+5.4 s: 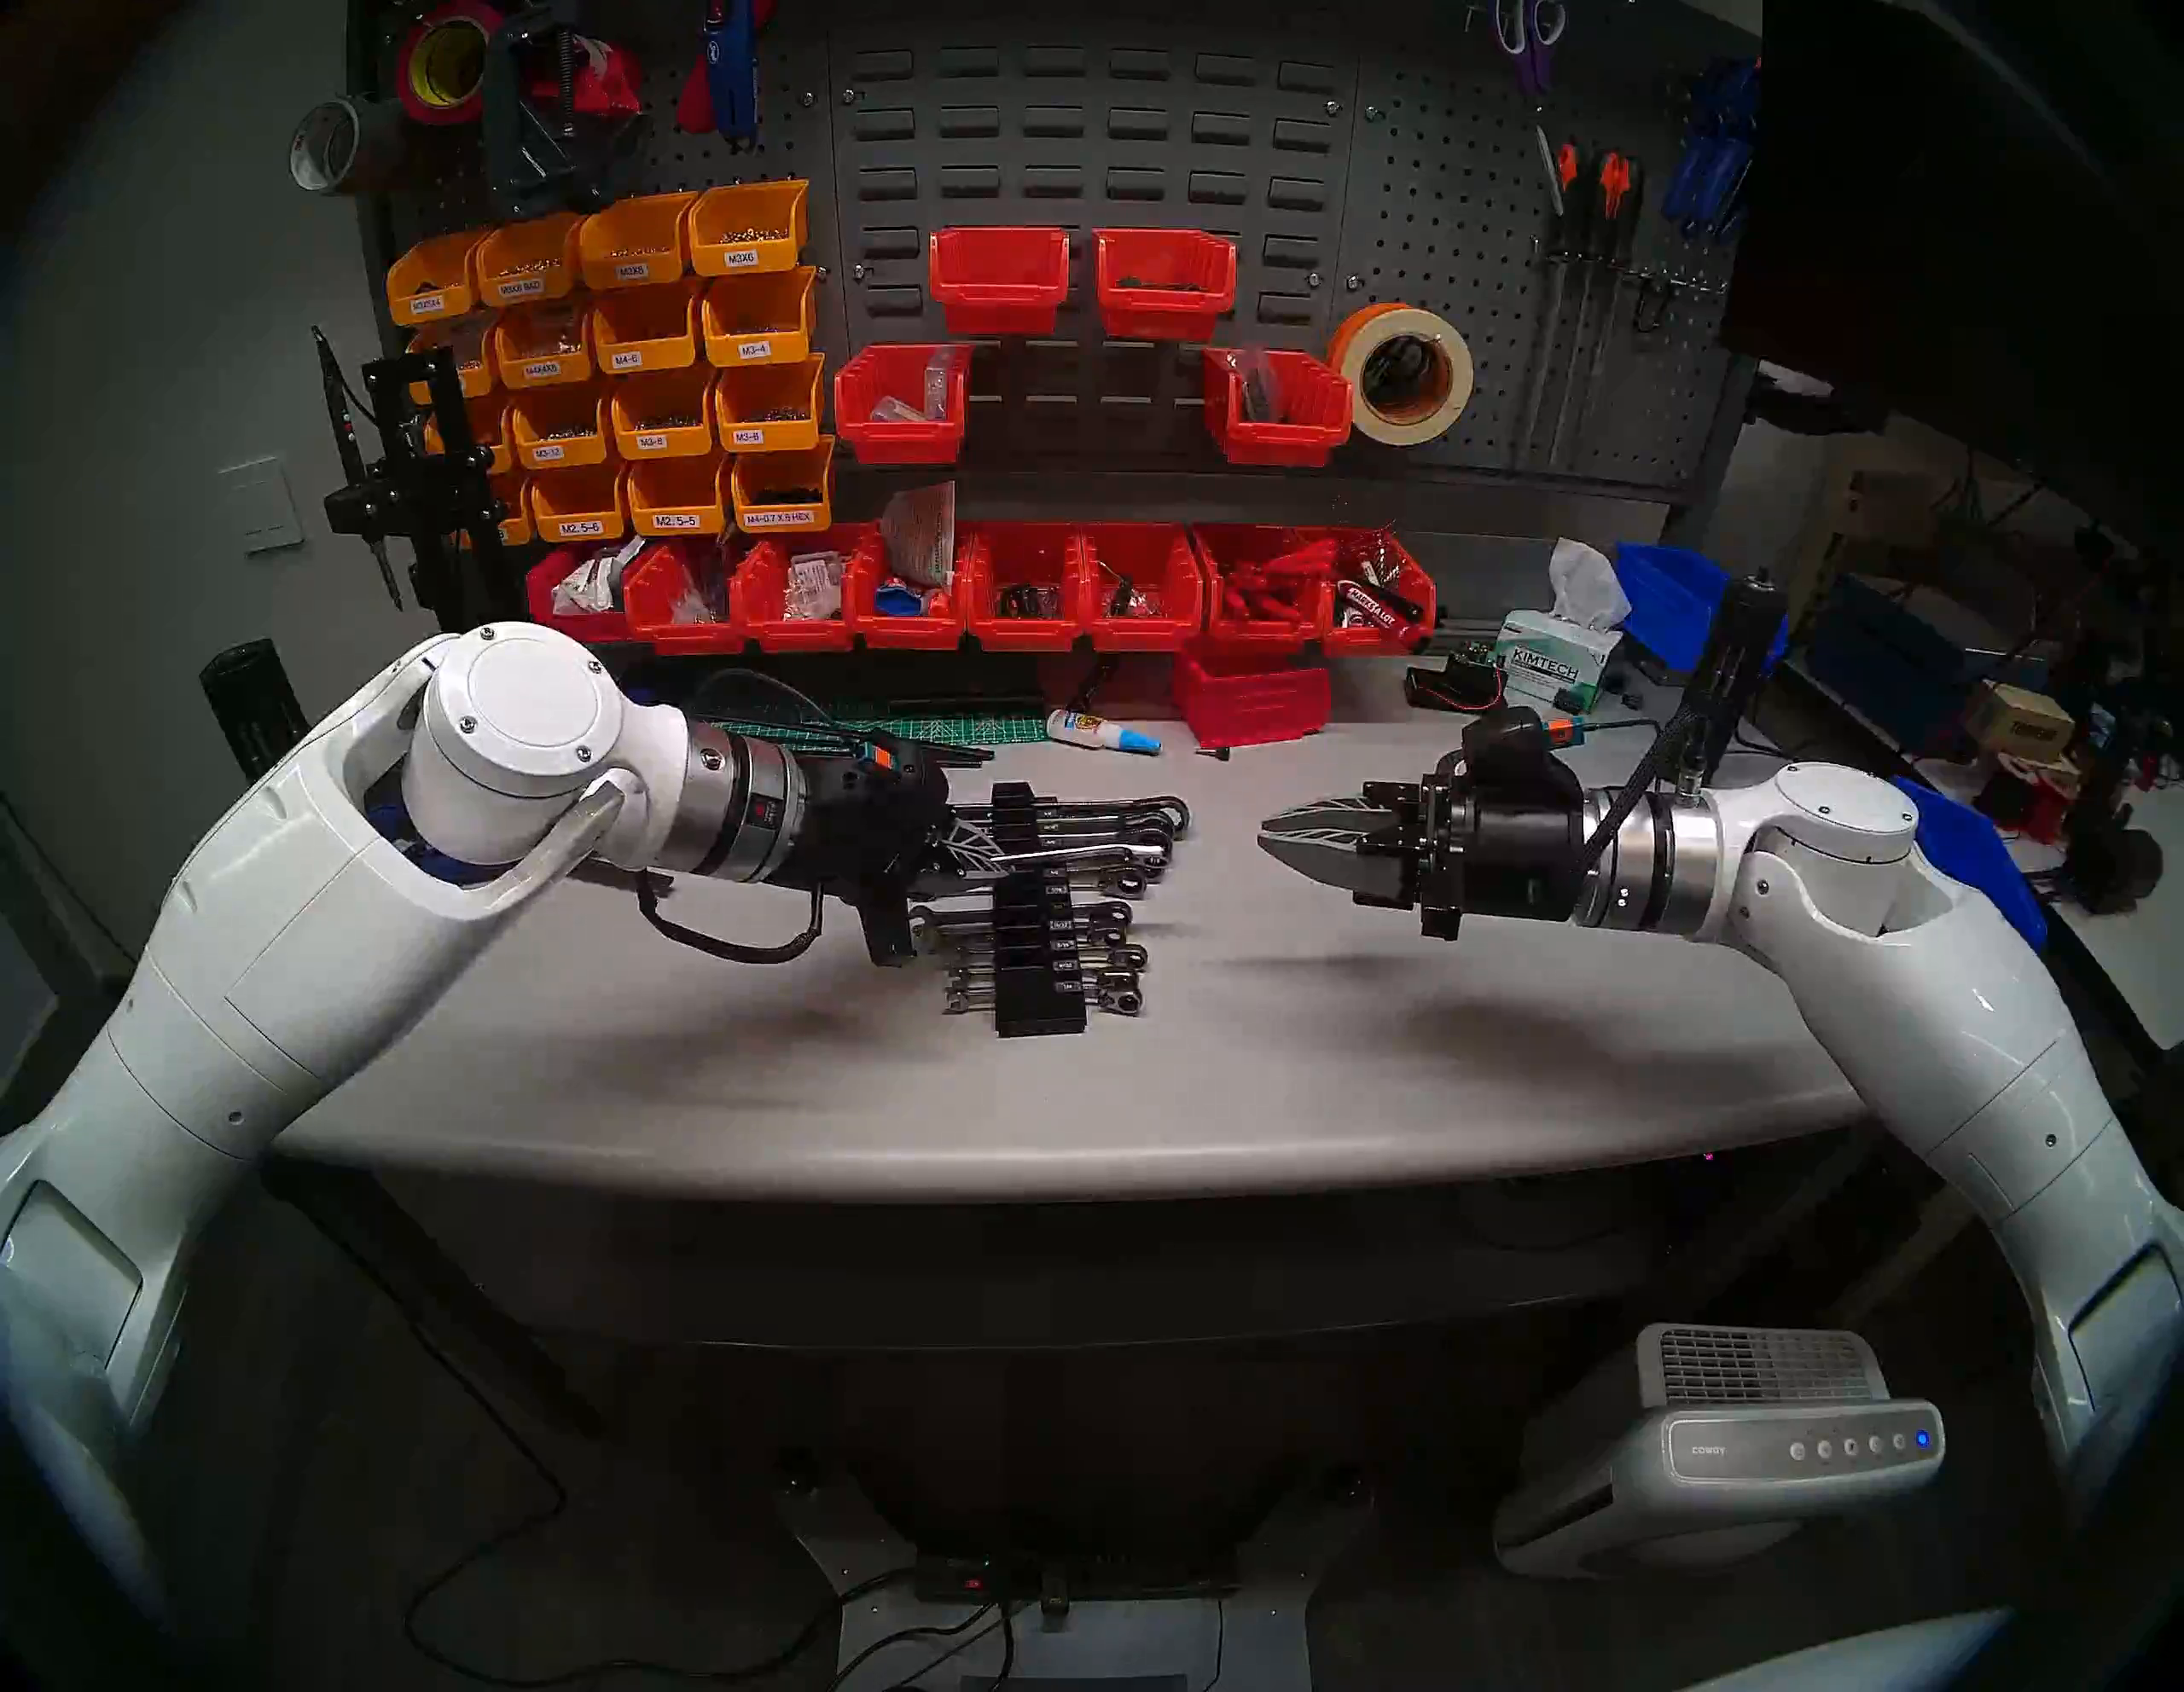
silver combination wrench: (1058, 856) (1037, 858) (1030, 864) (1034, 862) (1034, 868) (1029, 877) stops
robot's right gripper: (1338, 835)/(1335, 859) (1337, 832)/(1333, 855) (1331, 830)/(1327, 853) (1336, 824)/(1333, 848) (1346, 821)/(1343, 845) (1350, 824)/(1346, 847) (1357, 828)/(1352, 855) (1364, 827)/(1358, 863) (1377, 834)/(1371, 872) stops

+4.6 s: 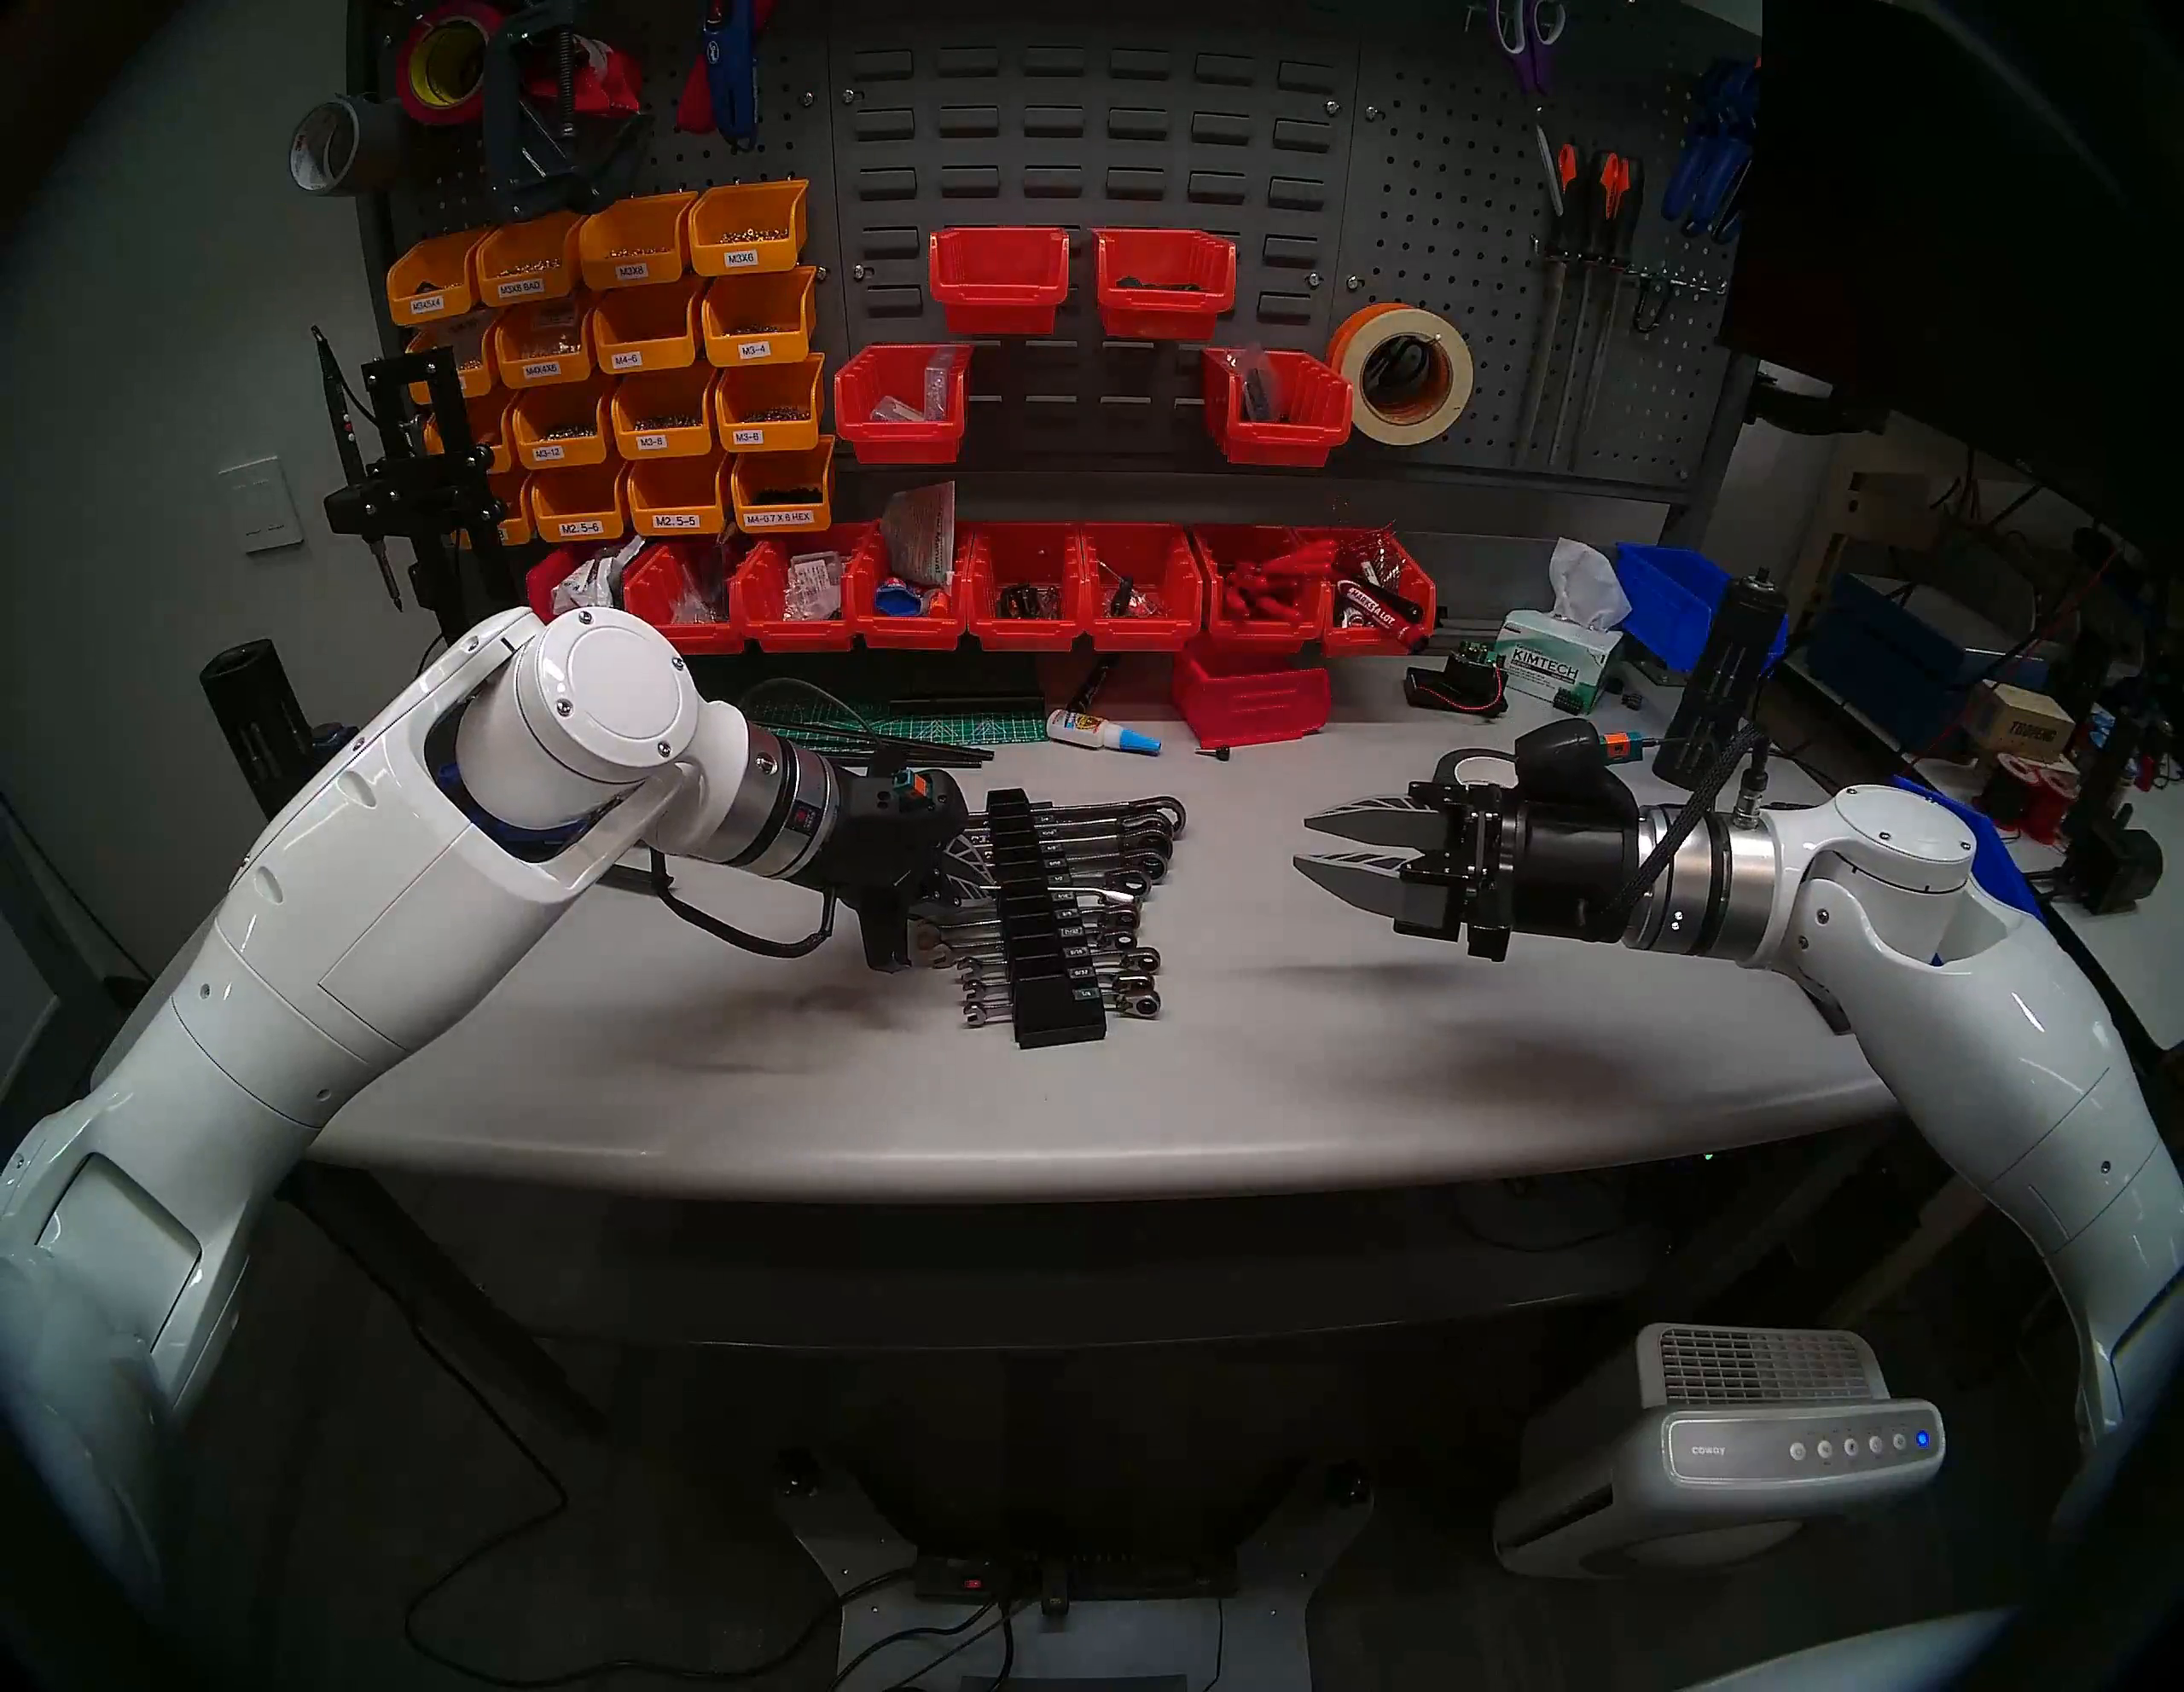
robot's left gripper: (960, 866)/(960, 882) (949, 854)/(950, 882) (935, 808)/(939, 895) (950, 750)/(963, 850) (957, 670)/(982, 771) (945, 467)/(1000, 571) (906, 441)/(986, 523) (846, 446)/(946, 508) (814, 519)/(919, 568) (817, 544)/(921, 595) (817, 541)/(921, 593)
robot's right gripper: (1382, 839)/(1376, 879) (1382, 841)/(1377, 883) (1386, 839)/(1382, 885) (1392, 848)/(1388, 894) (1393, 847)/(1389, 895) (1412, 826)/(1406, 876) (1449, 770)/(1428, 823) (1465, 754)/(1435, 810) (1463, 748)/(1427, 807) stops

